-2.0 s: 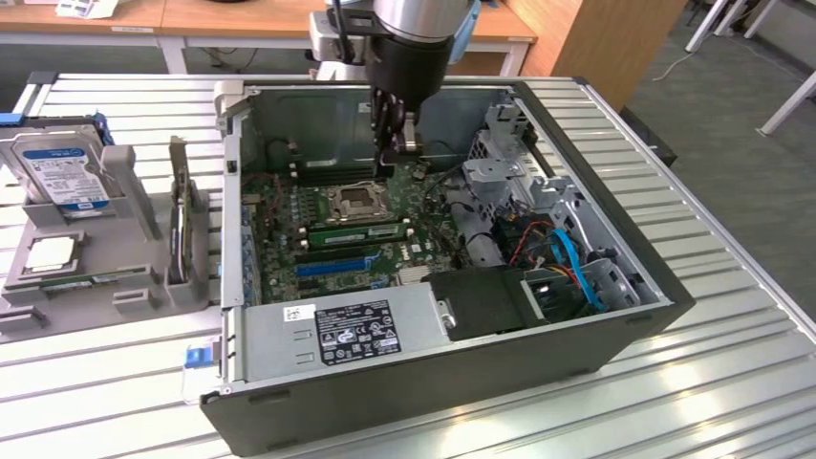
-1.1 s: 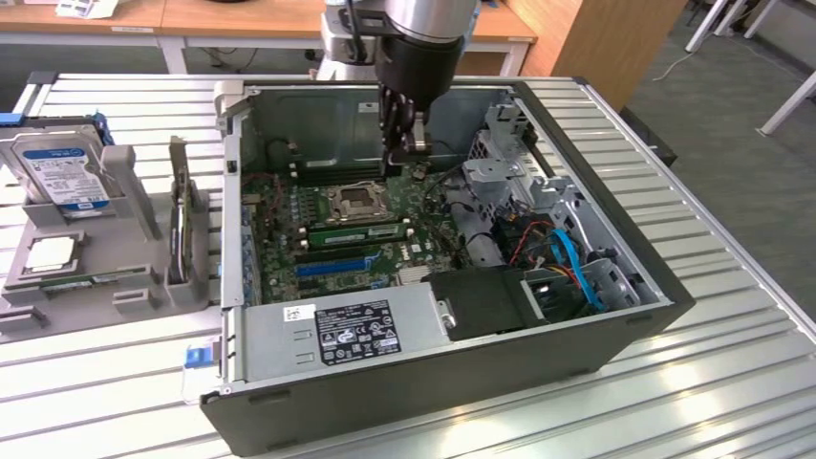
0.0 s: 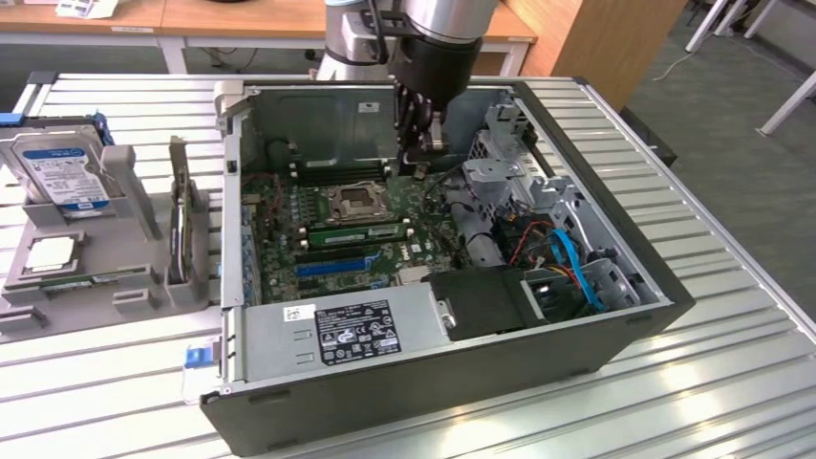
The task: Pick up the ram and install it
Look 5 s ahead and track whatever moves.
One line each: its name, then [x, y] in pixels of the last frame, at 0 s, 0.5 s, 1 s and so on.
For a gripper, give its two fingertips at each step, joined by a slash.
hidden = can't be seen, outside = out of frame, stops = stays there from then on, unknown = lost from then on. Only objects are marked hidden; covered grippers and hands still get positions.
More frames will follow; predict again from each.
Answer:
gripper: [405, 175]/[405, 170] [409, 175]/[409, 170] [411, 175]/[411, 170] [412, 176]/[412, 171] [412, 178]/[412, 173] [411, 180]/[411, 174] [410, 182]/[410, 177] [410, 185]/[410, 180] [409, 187]/[409, 182] stops

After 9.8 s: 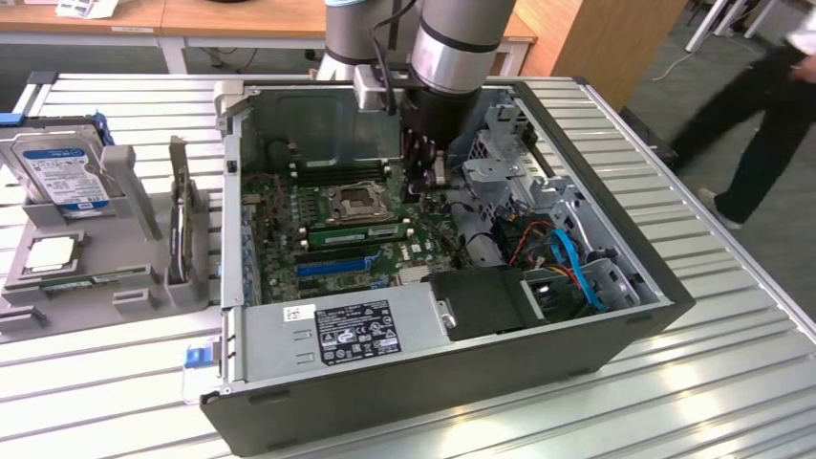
gripper: [409, 203]/[409, 198] [409, 205]/[409, 199] [409, 207]/[409, 202] [408, 209]/[408, 204] [408, 211]/[408, 206] [407, 213]/[407, 208] stops

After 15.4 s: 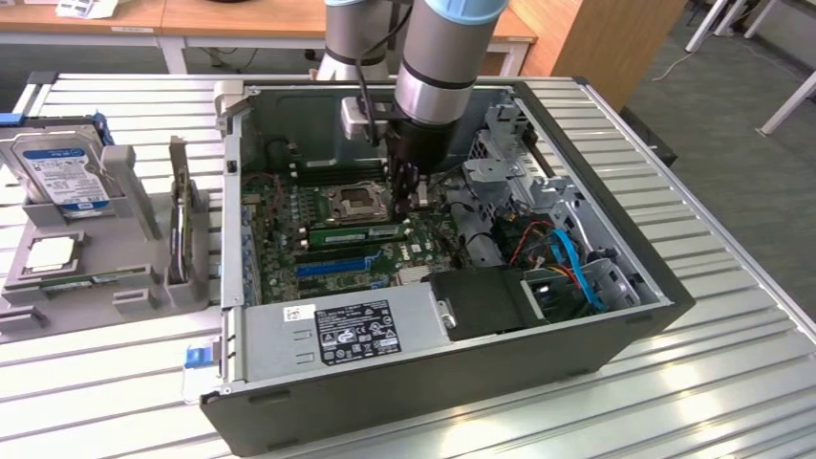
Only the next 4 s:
gripper: [396, 221]/[396, 215] [394, 221]/[394, 216] [392, 221]/[392, 216] [389, 221]/[389, 216] [387, 222]/[387, 217] [382, 222]/[382, 217] [378, 222]/[378, 217] [374, 223]/[374, 218] [369, 223]/[369, 218]

